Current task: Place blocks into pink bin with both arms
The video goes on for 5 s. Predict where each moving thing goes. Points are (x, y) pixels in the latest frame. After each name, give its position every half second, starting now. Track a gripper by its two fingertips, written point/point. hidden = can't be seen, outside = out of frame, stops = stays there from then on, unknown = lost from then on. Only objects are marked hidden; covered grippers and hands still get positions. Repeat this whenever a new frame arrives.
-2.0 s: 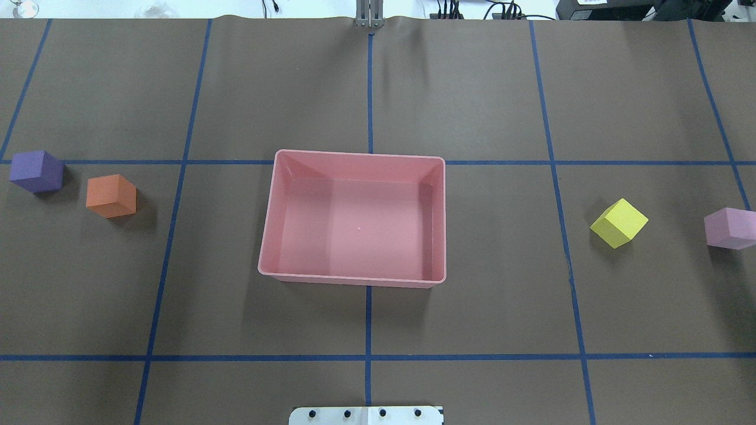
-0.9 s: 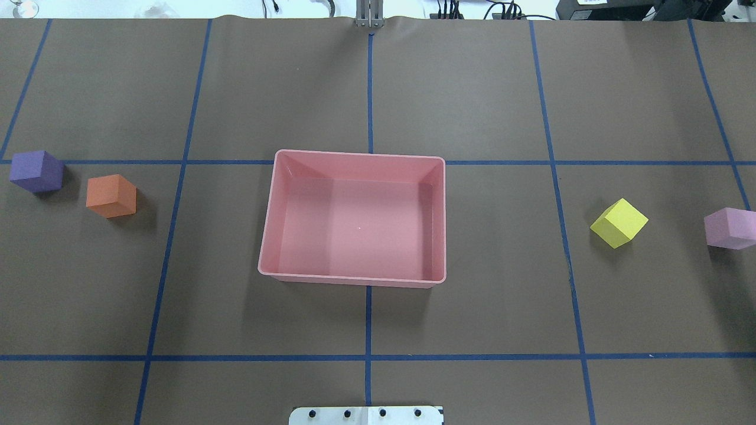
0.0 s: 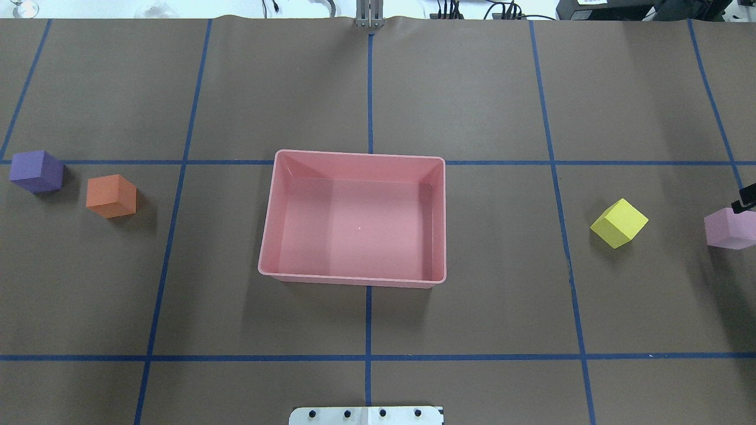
pink block: (731, 228) (731, 228) (729, 227) (727, 226) (727, 226) (727, 225) (725, 224) (728, 223) (722, 223) (684, 199) (644, 172)
robot's right gripper: (734, 210)/outside (713, 216)/(755, 222) (705, 218)/(749, 221) (706, 215)/(749, 218) (722, 224)/outside (714, 223)/outside (710, 226)/(753, 229) (707, 223)/(750, 226) (707, 222)/(742, 225) (706, 214)/(733, 215) (681, 176)/(707, 180)

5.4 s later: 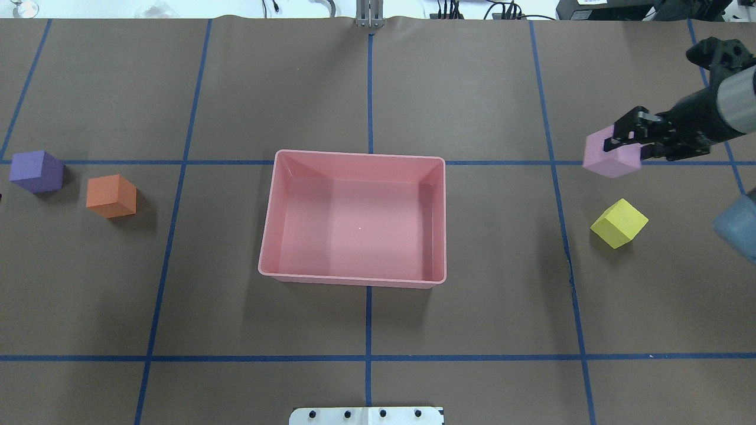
pink block: (612, 151) (475, 168) (415, 222) (402, 237) (394, 249) stops
orange block: (111, 196) (111, 196) (111, 196) (111, 196) (111, 196) (111, 196) (115, 196) (160, 176) (208, 165) (273, 187) (311, 226)
robot's left gripper: outside outside/(43, 190) (36, 185)/(82, 180) (71, 190)/(116, 184) (88, 190)/(131, 184) (87, 193)/(131, 187) (97, 197)/(129, 193) (128, 188)/(155, 180) (201, 165)/(230, 150) (272, 199)/(301, 185) (301, 232)/(329, 221)
robot's right gripper: (606, 148)/(631, 157) (468, 152)/(495, 166) (400, 218)/(428, 229) (390, 229)/(421, 240) (384, 224)/(430, 240) (389, 213)/(435, 231) (474, 171)/(520, 193) (564, 181)/(613, 191) (613, 195)/(662, 205) (624, 204)/(671, 220) (618, 208)/(663, 228)

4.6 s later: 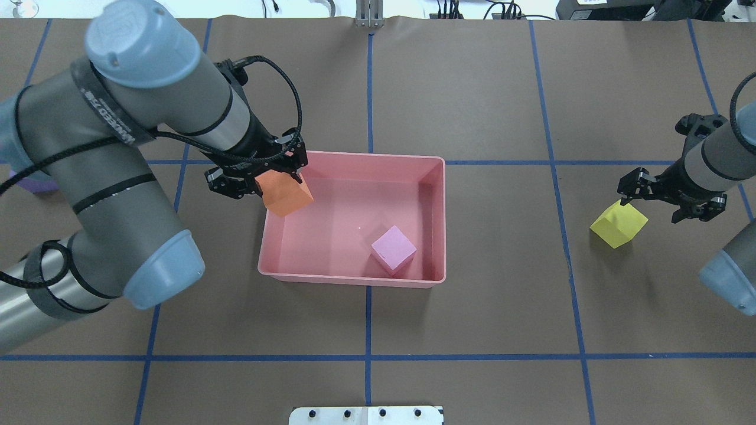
orange block: (283, 190) (316, 233) (324, 244) (315, 251) stops
yellow block: (619, 223) (619, 223) (619, 223) (619, 223) (620, 225) (594, 209) (533, 170) (443, 177) (398, 187) (385, 192) (383, 201)
robot's left gripper: (278, 206)/(307, 193) (304, 236)/(332, 225) (310, 245)/(340, 234) (304, 248)/(346, 233) (299, 242)/(347, 225) (236, 222)/(288, 210) (99, 195)/(152, 197) (19, 160)/(69, 167) outside/(24, 155) outside/(25, 151) (0, 157)/(46, 150)
robot's right gripper: (624, 205)/(671, 222) (616, 207)/(660, 228) (609, 202)/(648, 226) (608, 202)/(646, 227) (605, 210)/(641, 234) (600, 216)/(625, 234) (529, 163)/(557, 183) (427, 162)/(456, 181) (381, 178)/(406, 195) (374, 183)/(399, 200) (372, 182)/(401, 203)

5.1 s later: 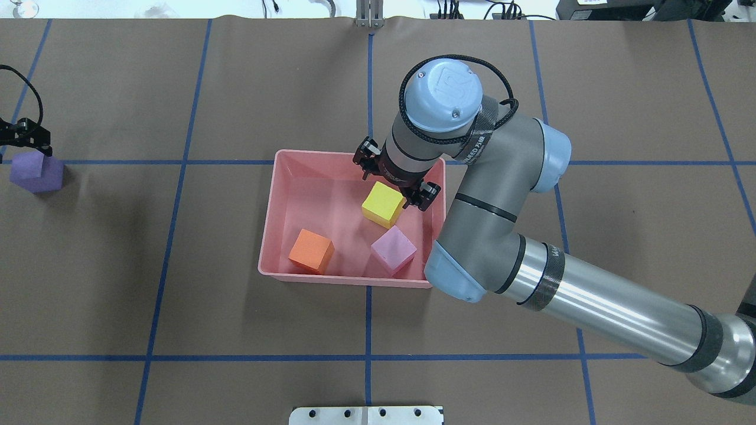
purple block: (37, 171) (37, 171) (56, 167) (125, 151) (287, 178) (323, 198) (331, 214) stops
robot's left gripper: (3, 159)/(49, 153) (12, 168)/(57, 162) (41, 166)/(70, 161) (136, 152)/(161, 138) (274, 180)/(300, 162) (315, 209)/(340, 195) (310, 214)/(348, 193) (258, 193)/(305, 172) (74, 170)/(125, 172) outside outside
robot's right gripper: (369, 180)/(404, 204) (370, 175)/(410, 203) (411, 167)/(452, 197) (484, 166)/(529, 190) (542, 172)/(589, 188) (557, 180)/(604, 194) (559, 180)/(606, 194) (591, 171)/(639, 184) (686, 165)/(736, 174) outside outside

